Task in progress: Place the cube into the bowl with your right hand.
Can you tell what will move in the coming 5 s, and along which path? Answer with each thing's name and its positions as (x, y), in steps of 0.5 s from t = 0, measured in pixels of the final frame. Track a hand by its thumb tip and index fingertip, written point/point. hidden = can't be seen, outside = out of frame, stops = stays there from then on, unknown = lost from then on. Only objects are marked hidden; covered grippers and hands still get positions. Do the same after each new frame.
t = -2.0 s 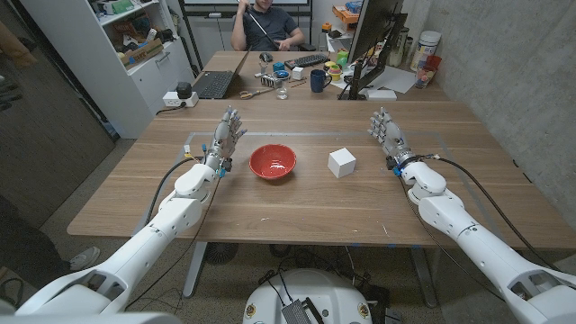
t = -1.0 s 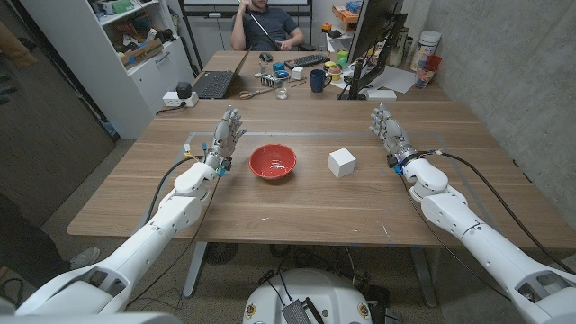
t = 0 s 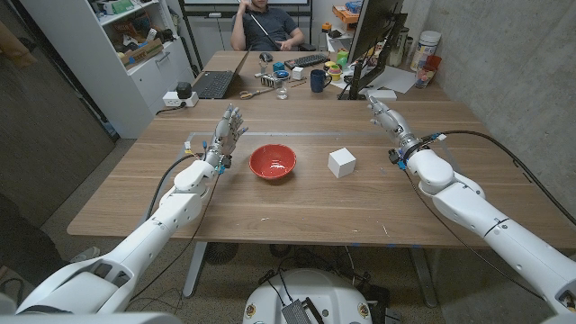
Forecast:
right robot hand: (371, 120)/(370, 95) (357, 101)/(362, 95) (347, 102)/(355, 93) (343, 111)/(350, 97) (339, 120)/(346, 101) (335, 130)/(341, 106) (332, 138)/(336, 112) (330, 145)/(332, 119) (328, 153)/(329, 127) (329, 159)/(328, 134) (330, 163)/(328, 139)

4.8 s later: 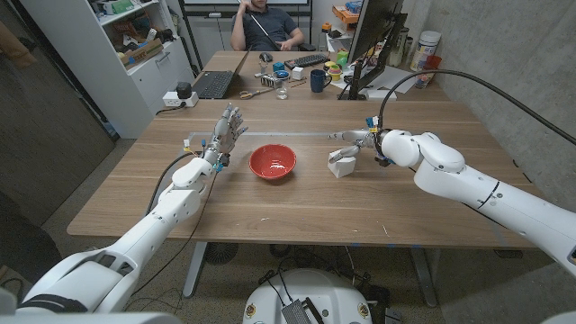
white cube: (342, 163) (342, 163) (342, 163) (342, 164) (342, 164) (342, 162) (340, 157) (339, 151) (338, 142) (337, 131) (336, 119)
right robot hand: (329, 162)/(328, 137) (330, 166)/(328, 143) (333, 169)/(328, 148) (337, 170)/(329, 151) (338, 171)/(330, 152) (338, 169)/(330, 151) (336, 163)/(329, 146) (335, 158)/(329, 141) (334, 148)/(329, 131) (334, 137)/(330, 119) (333, 125)/(329, 107)

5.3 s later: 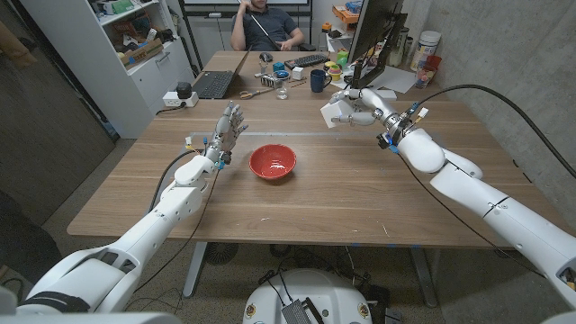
white cube: (335, 113) (330, 109) (325, 107) (316, 108) (307, 111) (298, 115) (291, 120) (286, 127) (282, 133) (275, 139) (270, 145)
right robot hand: (331, 120)/(329, 101) (328, 113)/(328, 95) (323, 112)/(323, 93) (316, 113)/(315, 93) (307, 116)/(305, 96) (299, 120)/(296, 101) (292, 125)/(288, 106) (287, 132)/(282, 113) (283, 140)/(276, 121) (276, 146)/(268, 128) (271, 153)/(259, 137)

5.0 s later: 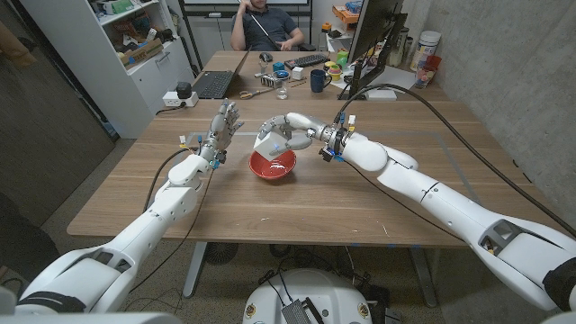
white cube: (270, 145) (268, 145) (265, 148) (263, 153) (263, 157) (264, 160) (265, 164) (267, 168) stops
right robot hand: (271, 153)/(259, 137) (269, 153)/(256, 139) (265, 159)/(252, 145) (264, 163)/(250, 149) (264, 166)/(249, 152) (263, 168)/(247, 152) (261, 169)/(243, 150) (259, 169)/(240, 145) (258, 166)/(239, 139) (257, 160)/(239, 132) (255, 152)/(237, 123)

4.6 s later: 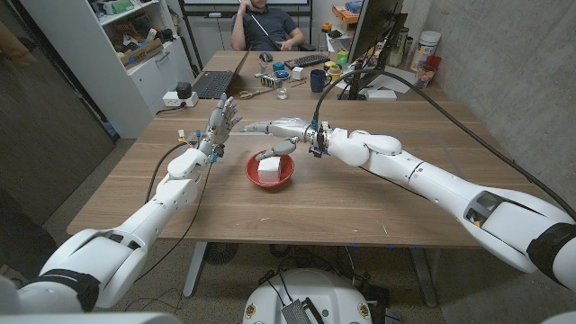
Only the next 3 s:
right robot hand: (256, 158)/(239, 131) (255, 150)/(237, 121) (253, 143)/(236, 112) (253, 136)/(237, 104) (252, 129)/(239, 96) (252, 121)/(240, 88) (252, 113)/(242, 81)

